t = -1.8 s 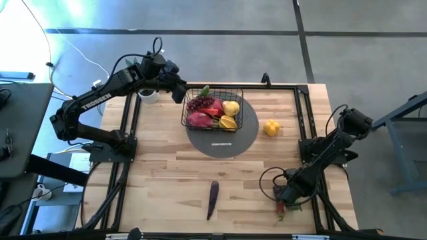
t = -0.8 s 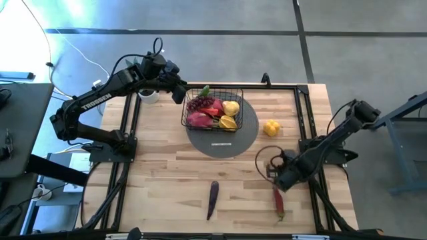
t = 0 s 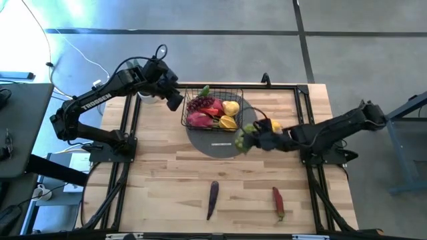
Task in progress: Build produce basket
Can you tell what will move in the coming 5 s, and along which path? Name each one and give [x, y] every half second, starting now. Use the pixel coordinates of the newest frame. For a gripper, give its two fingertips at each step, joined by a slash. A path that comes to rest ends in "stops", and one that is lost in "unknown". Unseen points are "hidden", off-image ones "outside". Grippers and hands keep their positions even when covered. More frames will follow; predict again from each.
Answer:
green grape bunch: [246, 138] [239, 113] [233, 97] [215, 94] [205, 105] [204, 108] [204, 107] [206, 109] [207, 112] stops
robot's left gripper: [180, 93]/[183, 97] [174, 99]/[177, 104] [173, 100]/[176, 104] [172, 97]/[175, 102] [172, 97]/[175, 102] [171, 97]/[175, 102] [171, 97]/[175, 102] [172, 97]/[175, 102] [174, 100]/[177, 105] [174, 113]/[175, 119] [175, 125]/[177, 130]
robot's right gripper: [242, 136]/[242, 136] [234, 110]/[235, 110] [230, 93]/[230, 93] [213, 92]/[214, 92] [199, 105]/[200, 104] [199, 107]/[200, 107] [198, 107]/[202, 106] [198, 104]/[203, 101] [204, 104]/[210, 101] [215, 115]/[222, 112] [230, 126]/[237, 123]

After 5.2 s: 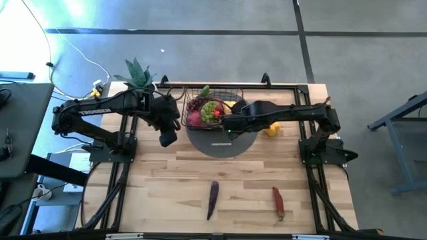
robot's left gripper: [174, 129]/[176, 135] [169, 136]/[173, 140] [172, 143]/[178, 145] [183, 156]/[188, 159] [196, 164]/[201, 167] [199, 174]/[204, 177] [180, 173]/[184, 178] [170, 174]/[175, 178] [162, 168]/[167, 173] stops
robot's right gripper: [239, 124]/[247, 120] [250, 114]/[257, 108] [254, 111]/[261, 105] [253, 112]/[261, 106] [253, 114]/[260, 109] [252, 123]/[258, 117] [242, 155]/[244, 147] [233, 177]/[229, 165] [228, 192]/[219, 184] [221, 197]/[211, 191] [218, 196]/[209, 191]

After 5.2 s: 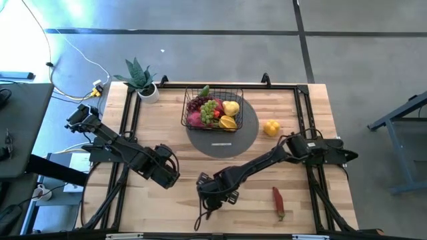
purple eggplant: [213, 199] [211, 198] [209, 191] hidden hidden hidden hidden [220, 95] stops
robot's left gripper: [160, 166]/[165, 170] [161, 164]/[166, 169] [160, 151]/[165, 156] [159, 137]/[164, 142] [159, 132]/[163, 138] [160, 132]/[164, 138] [167, 125]/[171, 130] [168, 116]/[174, 120] [168, 112]/[173, 116] stops
robot's right gripper: [217, 195]/[208, 189] [218, 191]/[213, 187] [218, 190]/[215, 186] [213, 179]/[212, 174] [208, 151]/[208, 146] [216, 110]/[217, 105] [227, 92]/[229, 88] [228, 99]/[229, 95] [231, 99]/[232, 95] [233, 101]/[236, 92] [229, 103]/[234, 95]

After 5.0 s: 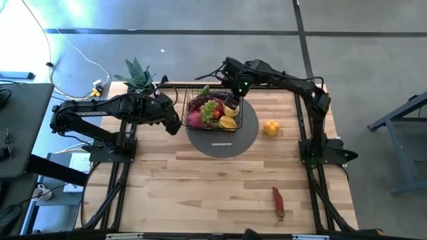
robot's left gripper: [168, 112]/[174, 116] [169, 111]/[173, 117] [169, 111]/[173, 117] [170, 111]/[173, 117] [170, 111]/[173, 117] [169, 113]/[174, 121] [168, 115]/[176, 124] stops
robot's right gripper: [229, 103]/[234, 95] [233, 121]/[239, 113] [238, 137]/[243, 127] [248, 147]/[254, 137] [262, 154]/[271, 146] [275, 160]/[284, 154] [280, 169]/[290, 162] [278, 179]/[288, 174] [277, 190]/[288, 185] [273, 199]/[284, 194] [273, 205]/[283, 200]

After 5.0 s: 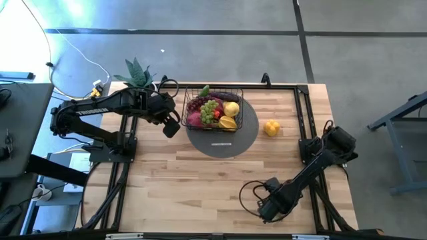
red chili pepper: hidden hidden [254, 186] [244, 173] [228, 151] [221, 131] [226, 114] [232, 96] [232, 94] [230, 96] [229, 98]
robot's left gripper: [168, 116]/[176, 125] [168, 117]/[176, 126] [169, 116]/[175, 126] [171, 115]/[176, 126] [171, 115]/[176, 126] [171, 115]/[178, 125] [171, 116]/[179, 124] [170, 117]/[179, 124] [172, 119]/[180, 127] [177, 121]/[184, 130] [173, 116]/[178, 125]
robot's right gripper: [273, 205]/[283, 200] [274, 207]/[280, 205] [258, 199]/[261, 198] [235, 177]/[238, 176] [216, 155]/[218, 154] [215, 129]/[217, 128] [222, 103]/[224, 100] [226, 95]/[227, 91] [228, 96]/[229, 93] [227, 98]/[230, 90] [223, 92]/[228, 84]

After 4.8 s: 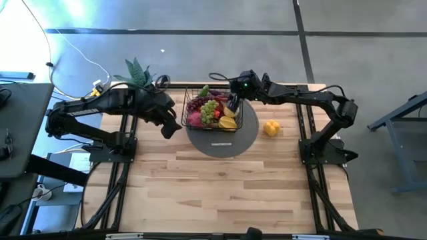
robot's left gripper: [176, 120]/[182, 128] [167, 114]/[171, 124] [164, 122]/[165, 132] [160, 125]/[158, 135] [164, 128]/[162, 138] [168, 131]/[168, 142] stops
robot's right gripper: [224, 95]/[228, 86] [224, 94]/[229, 86] [223, 95]/[229, 88] [221, 103]/[228, 97] [232, 116]/[240, 111] [239, 122]/[248, 118] [258, 121]/[267, 116] [273, 118]/[281, 112] [272, 118]/[280, 113] [270, 122]/[279, 116] [267, 126]/[279, 117]

